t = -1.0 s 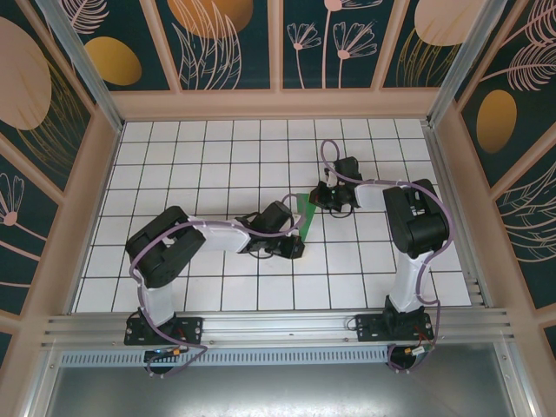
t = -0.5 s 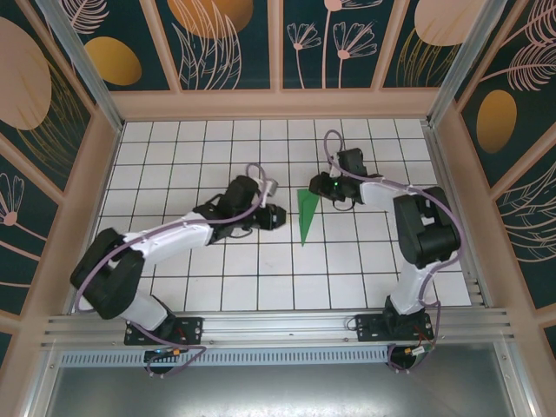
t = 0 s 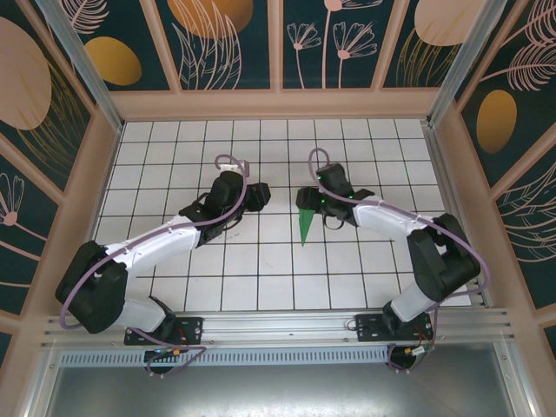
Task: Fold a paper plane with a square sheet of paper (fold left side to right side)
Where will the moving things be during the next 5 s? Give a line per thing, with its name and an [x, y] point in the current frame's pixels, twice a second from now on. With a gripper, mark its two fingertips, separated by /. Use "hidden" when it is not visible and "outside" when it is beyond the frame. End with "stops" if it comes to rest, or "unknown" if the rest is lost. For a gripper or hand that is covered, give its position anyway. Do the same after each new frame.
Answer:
green folded paper: [307, 211] [307, 211] [289, 208] [298, 223] [304, 235] [304, 235] [304, 234] [305, 222] [306, 193] [307, 197] [309, 197]
robot's left gripper: [255, 190]/[266, 188] [251, 193]/[263, 191] [243, 189]/[258, 186] [240, 187]/[256, 184] [238, 187]/[258, 183] [237, 188]/[258, 184] [237, 188]/[258, 184] [234, 186]/[258, 182] [230, 185]/[256, 183] [228, 185]/[256, 183] [219, 185]/[248, 181]
robot's right gripper: [302, 199]/[321, 202] [306, 210]/[313, 211] [300, 205]/[300, 205] [310, 231]/[317, 233] [306, 236]/[319, 235] [304, 251]/[316, 249] [306, 249]/[313, 247] [303, 233]/[305, 233] [306, 205]/[308, 205] [306, 209]/[310, 209] [305, 205]/[316, 205]

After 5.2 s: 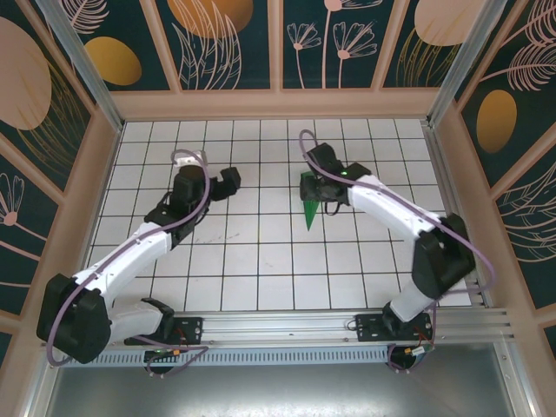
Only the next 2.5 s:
robot's left gripper: [204, 179]/[232, 172] [149, 186]/[176, 170] [130, 217]/[161, 204] [144, 200]/[176, 194] [143, 193]/[174, 185] [143, 193]/[174, 185]
robot's right gripper: [308, 191]/[326, 190] [369, 178]/[400, 186] [380, 205]/[408, 214] [377, 191]/[405, 196] [373, 189]/[401, 192] [373, 189]/[402, 192]

